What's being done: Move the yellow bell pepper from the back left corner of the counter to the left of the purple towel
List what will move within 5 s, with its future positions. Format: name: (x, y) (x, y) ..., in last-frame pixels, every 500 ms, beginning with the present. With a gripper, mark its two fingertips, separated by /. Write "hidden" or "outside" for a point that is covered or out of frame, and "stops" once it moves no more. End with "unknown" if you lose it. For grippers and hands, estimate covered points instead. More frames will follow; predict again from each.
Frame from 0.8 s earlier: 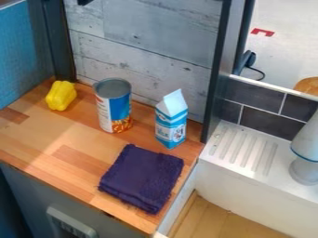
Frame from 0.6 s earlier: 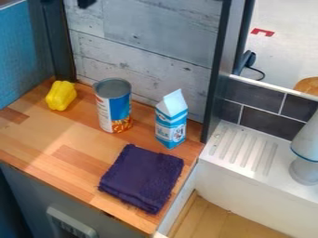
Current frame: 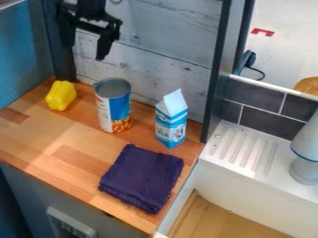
yellow bell pepper: (61, 95) (61, 95) (61, 95) (61, 95) (60, 95) (59, 94) (57, 93) (59, 71) (55, 60) (42, 78) (45, 116)
black robot gripper: (68, 47)/(99, 60) (63, 60)/(94, 71) (50, 70)/(77, 80) (39, 78)/(63, 89) (39, 83)/(64, 92) (40, 88)/(64, 94) (40, 92)/(63, 96) (42, 71)/(65, 71) (37, 59)/(61, 59) (21, 77)/(50, 77) (24, 114)/(53, 118)

